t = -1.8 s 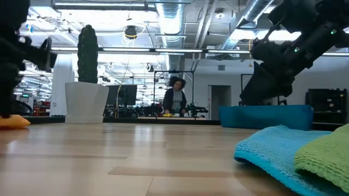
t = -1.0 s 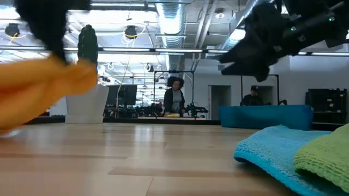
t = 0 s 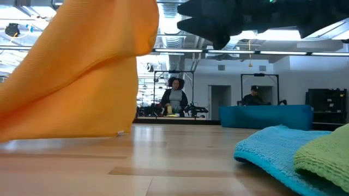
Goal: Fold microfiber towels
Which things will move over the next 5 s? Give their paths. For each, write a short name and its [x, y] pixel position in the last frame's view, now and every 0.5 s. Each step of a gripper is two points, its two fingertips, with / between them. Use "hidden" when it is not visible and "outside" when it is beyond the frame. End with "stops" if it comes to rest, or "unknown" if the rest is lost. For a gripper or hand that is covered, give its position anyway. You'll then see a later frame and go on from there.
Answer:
orange microfiber towel: [82, 79] [81, 78] [80, 77] [79, 76] [80, 74] [81, 73] [88, 73] [98, 75] [214, 119] [217, 120] [219, 121]
robot's left gripper: outside outside outside outside outside outside outside outside [138, 27]/[139, 21] [192, 37]/[190, 29] [220, 95]/[219, 89]
robot's right gripper: [176, 14]/[177, 28] [148, 16]/[154, 27] [152, 39]/[155, 42] [153, 36]/[153, 36] [149, 27]/[154, 34] [148, 26]/[151, 33] [148, 28]/[151, 33] [181, 38]/[181, 38] [323, 60]/[323, 61] outside outside

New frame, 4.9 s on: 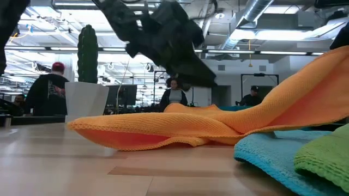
orange microfiber towel: [219, 121] [219, 121] [219, 120] [219, 120] [212, 81] [194, 73] [176, 66] [165, 70] [168, 88] [171, 100] [166, 109]
robot's left gripper: [216, 86]/[214, 79] [214, 114]/[214, 110] [213, 116]/[213, 113] [221, 105]/[221, 104] [182, 3]/[182, 3] outside [126, 20]/[126, 20] [126, 16]/[126, 16] [99, 61]/[99, 61] [92, 77]/[92, 77] [101, 89]/[101, 89]
robot's right gripper: outside outside outside [344, 68]/[343, 68] [287, 33]/[287, 33] outside [211, 15]/[211, 15] [206, 22]/[206, 22] [245, 64]/[245, 64] [245, 69]/[245, 69] [217, 86]/[217, 86]

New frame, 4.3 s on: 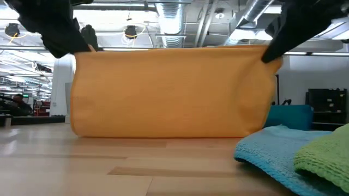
orange microfiber towel: [172, 97] [168, 106] [163, 115] [162, 120] [164, 123] [166, 126] [166, 126] [166, 126] [165, 126] [163, 127] [161, 127]
robot's left gripper: [87, 62]/[87, 62] [98, 86]/[98, 86] [104, 90]/[104, 90] [108, 93]/[108, 93] [110, 94]/[111, 94] [116, 105]/[117, 112] [131, 73]/[136, 73] [139, 83]/[139, 83] [127, 125]/[127, 125] [113, 136]/[113, 136] [114, 135]/[114, 135]
robot's right gripper: [264, 62]/[264, 62] [222, 77]/[222, 77] [215, 107]/[215, 107] [212, 105]/[212, 105] [212, 109]/[212, 108] [213, 110]/[214, 108] [201, 92]/[202, 92] [210, 98]/[210, 98] [214, 133]/[214, 133] [213, 131]/[213, 131] [214, 135]/[214, 135]

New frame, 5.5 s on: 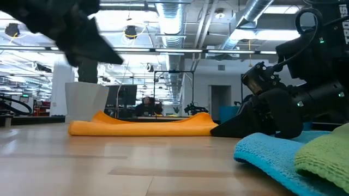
robot's left gripper: [121, 65]/[121, 65] [103, 135]/[103, 135] [97, 139]/[97, 139] [114, 70]/[114, 70] [100, 127]/[100, 127] [100, 128]/[100, 128] [110, 96]/[110, 96] [109, 120]/[109, 120] [112, 132]/[112, 132] [124, 118]/[124, 118] [122, 91]/[122, 91]
robot's right gripper: [216, 141]/[216, 141] [212, 116]/[212, 116] [220, 134]/[220, 134] [221, 136]/[221, 136] [220, 123]/[220, 123] [196, 115]/[196, 114] [199, 130]/[199, 130] [198, 126]/[198, 126] [207, 82]/[208, 82] [213, 99]/[213, 99] [210, 131]/[210, 131]

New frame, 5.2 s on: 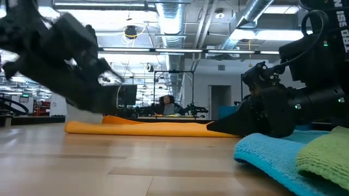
orange microfiber towel: [155, 129] [155, 129] [154, 128] [151, 128] [147, 128] stops
robot's left gripper: [120, 114]/[120, 114] [120, 121]/[120, 121] [125, 88]/[125, 88] [104, 135]/[104, 135] [104, 129]/[104, 129] [142, 52]/[142, 52] [192, 102]/[192, 102] [180, 131]/[180, 131] [181, 133]/[181, 133] [174, 98]/[174, 98] [165, 127]/[165, 127]
robot's right gripper: [208, 131]/[208, 131] [210, 108]/[210, 108] [202, 124]/[202, 124] [200, 119]/[200, 119] [211, 109]/[211, 109] [209, 128]/[209, 128] [212, 118]/[212, 117] [215, 122]/[214, 120] [208, 117]/[205, 109] [215, 142]/[212, 134] [216, 141]/[215, 138]

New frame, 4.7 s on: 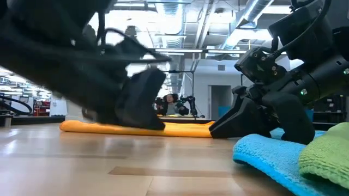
orange microfiber towel: [145, 128] [145, 128] [146, 128] [148, 127] [148, 126] [145, 126] [143, 126] [141, 126] [138, 127] [132, 128] [131, 128]
robot's left gripper: [163, 128]/[163, 128] [167, 97]/[167, 97] [162, 118]/[162, 118] [163, 134]/[163, 134] [164, 137]/[164, 137] [163, 135]/[163, 135] [162, 115]/[162, 115] [122, 123]/[122, 123] [112, 129]/[112, 129] [113, 130]/[113, 130] [118, 113]/[118, 113]
robot's right gripper: [215, 141]/[213, 135] [216, 141]/[215, 139] [216, 140]/[215, 139] [216, 138]/[216, 137] [191, 104]/[191, 104] [156, 118]/[156, 117] [152, 118]/[152, 117] [143, 108]/[143, 107] [133, 117]/[133, 116] [121, 137]/[122, 136] [122, 141]/[123, 136]

